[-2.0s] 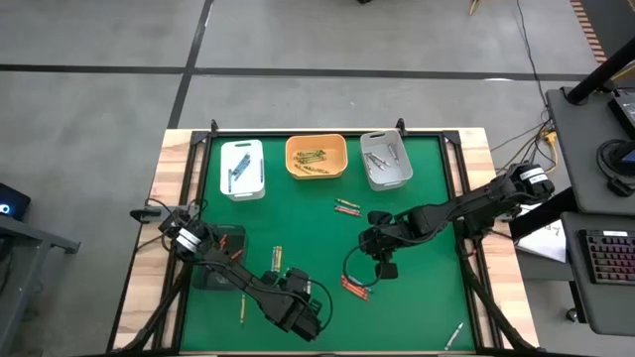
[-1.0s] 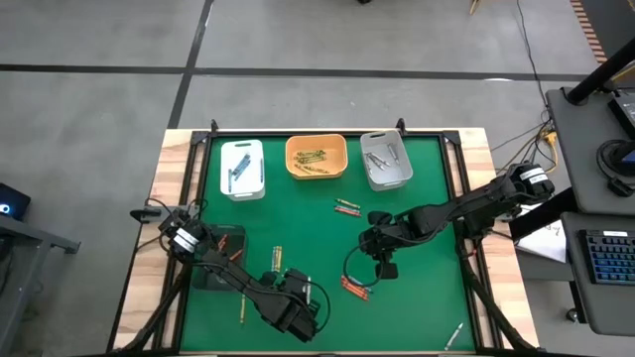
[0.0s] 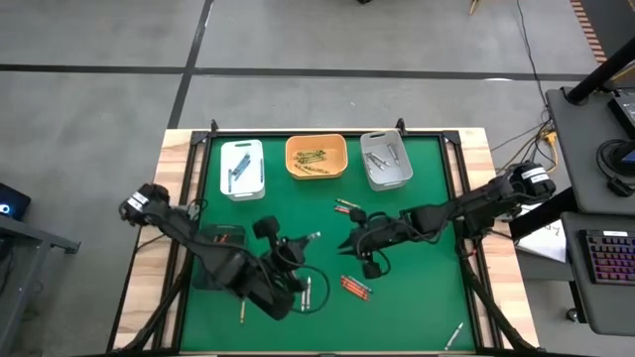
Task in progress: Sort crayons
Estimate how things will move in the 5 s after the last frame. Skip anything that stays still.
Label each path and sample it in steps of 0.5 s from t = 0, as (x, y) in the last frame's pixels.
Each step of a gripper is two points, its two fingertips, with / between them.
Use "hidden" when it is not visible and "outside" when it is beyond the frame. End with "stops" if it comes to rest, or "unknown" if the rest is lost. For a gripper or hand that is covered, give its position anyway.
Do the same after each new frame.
white crayon: (309, 239) (304, 197) (299, 186) (300, 191) (308, 192) (311, 191) hidden hidden hidden hidden hidden
robot's left gripper: (307, 236)/(307, 236) (302, 195)/(302, 195) (304, 186)/(304, 186) (303, 190)/(303, 190) (314, 193)/(314, 193) (315, 190)/(315, 194) (302, 174)/(305, 185) stops
robot's right gripper: (339, 253)/(338, 250) (330, 223)/(330, 220) (319, 195)/(320, 192) (316, 191)/(316, 186) (310, 196)/(310, 184) (310, 189)/(310, 188) (336, 146)/(337, 146) (378, 144)/(379, 144) (375, 148)/(380, 145) (367, 145)/(371, 142) (347, 205)/(350, 201)

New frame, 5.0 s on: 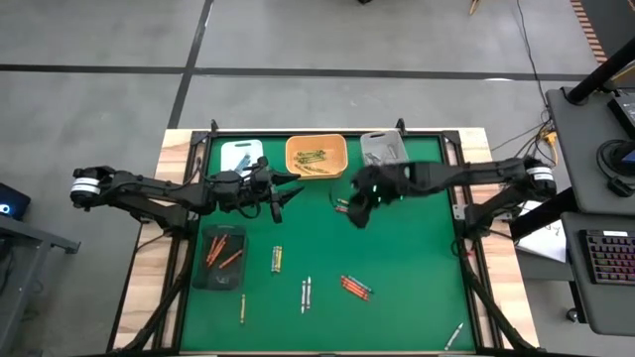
blue crayon: (360, 284) (360, 284) (360, 284) (360, 284) (360, 284) (360, 284) (358, 271) (354, 251) (348, 236) (338, 229) (328, 221)
robot's left gripper: (301, 177)/(304, 186) (301, 181)/(304, 190) (301, 181)/(304, 190) (301, 181)/(304, 190) (301, 181)/(304, 191) (301, 181)/(304, 191) (301, 181)/(304, 191) (303, 187)/(305, 197) (312, 214)/(310, 225) (321, 214)/(319, 225) (322, 214)/(322, 216)
robot's right gripper: (347, 205)/(350, 201) (359, 261)/(362, 257) (376, 291)/(378, 286) (375, 293)/(377, 285) (374, 296)/(375, 286) (371, 293)/(372, 284) (370, 287)/(371, 283) (375, 268)/(375, 268) (344, 235)/(344, 235) (323, 224)/(323, 224) (323, 224)/(323, 223)

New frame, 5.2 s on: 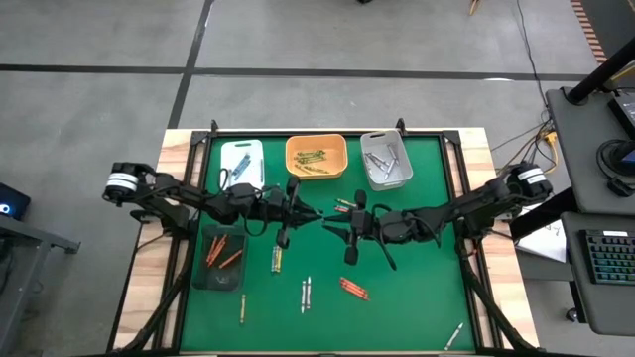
blue crayon: (324, 218) hidden hidden hidden hidden hidden (242, 164) stops
robot's left gripper: (322, 214)/(322, 215) (281, 167)/(281, 168) (241, 162)/(241, 162) (239, 162)/(243, 165) (256, 159)/(260, 163) (299, 177)/(301, 183) (312, 183)/(314, 189) stops
robot's right gripper: (323, 225)/(324, 219) (340, 207)/(344, 199) (340, 207)/(344, 199) (340, 207)/(344, 199) (354, 227)/(357, 219) (383, 282)/(386, 275) (410, 315)/(410, 309) (450, 334)/(448, 327) (461, 344)/(455, 331) (459, 341)/(453, 328) (454, 336)/(448, 324)

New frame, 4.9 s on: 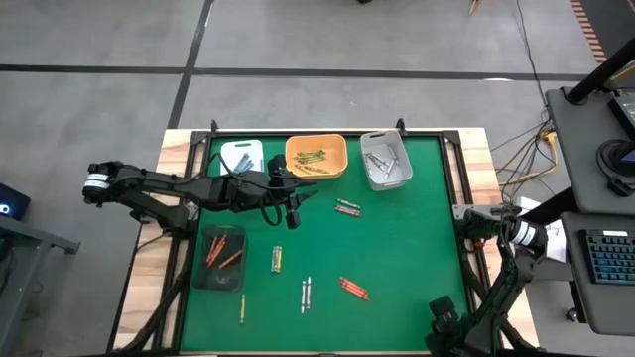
robot's left gripper: (316, 183)/(318, 190) (316, 183)/(318, 190) (317, 182)/(319, 188) (313, 194)/(314, 201) (305, 195)/(306, 202) (304, 197)/(305, 204) (304, 198)/(305, 205) (298, 204)/(299, 210) (304, 216)/(306, 222) stops
robot's right gripper: (457, 338)/(450, 325) (448, 329)/(447, 327) (433, 311)/(433, 311) (381, 232)/(381, 232) (383, 159)/(383, 159) (386, 151)/(386, 151) (380, 152)/(385, 149) (372, 156)/(376, 153) (349, 186)/(352, 182) (344, 219)/(345, 213) (340, 220)/(341, 215)

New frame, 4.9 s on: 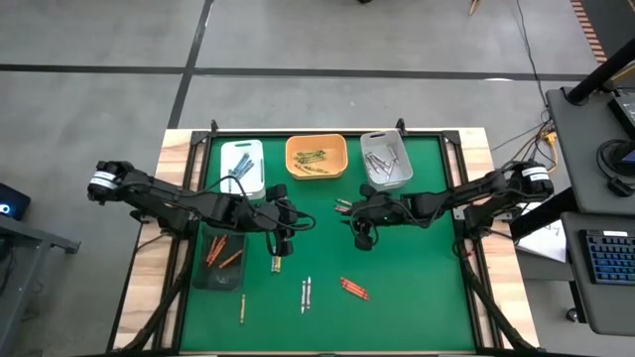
orange crayon: (347, 211) (347, 211) (347, 211) (347, 211) (347, 212) (346, 215) (343, 221) (336, 227) (329, 221) (324, 222) (316, 220)
robot's left gripper: (307, 217)/(308, 223) (309, 217)/(309, 223) (309, 216)/(309, 223) (315, 215)/(315, 221) (315, 215)/(316, 221) (316, 215)/(316, 222) (330, 229)/(330, 236) (318, 229)/(317, 236) (316, 222)/(315, 233) (321, 212)/(322, 225) (323, 214)/(324, 218)
robot's right gripper: (341, 221)/(341, 216) (341, 219)/(342, 214) (347, 216)/(349, 212) (349, 217)/(350, 213) (348, 217)/(350, 213) (348, 221)/(349, 218) (347, 224)/(347, 223) (339, 231)/(339, 231) (332, 224)/(332, 224) (324, 224)/(324, 224) (323, 224)/(323, 223)

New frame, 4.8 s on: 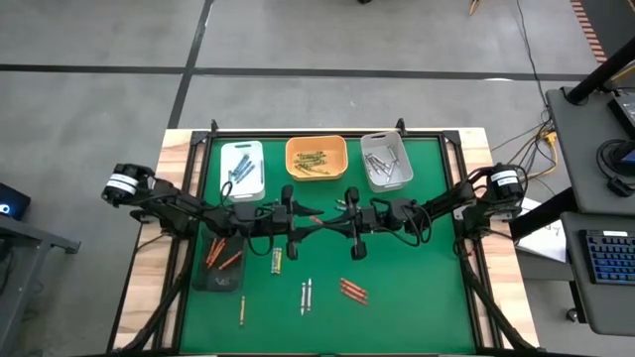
orange crayon: (320, 222) (308, 217) (301, 213) hidden hidden hidden hidden hidden hidden hidden (217, 252)
robot's left gripper: (323, 214)/(325, 224) (323, 216)/(323, 217) (280, 221)/(280, 221) (224, 235)/(224, 235) (227, 250)/(227, 250) (224, 248)/(226, 250) (242, 240)/(244, 243) (266, 223)/(267, 227) (291, 222)/(291, 225) (284, 209)/(285, 212) (285, 207)/(285, 210)
robot's right gripper: (323, 225)/(323, 225) (323, 222)/(323, 217) (325, 212)/(327, 203) (323, 213)/(325, 205) (323, 213)/(325, 205) (323, 213)/(325, 205) (328, 215)/(331, 208) (347, 217)/(349, 209) (348, 211)/(349, 203) (340, 213)/(342, 206) (338, 215)/(340, 208)

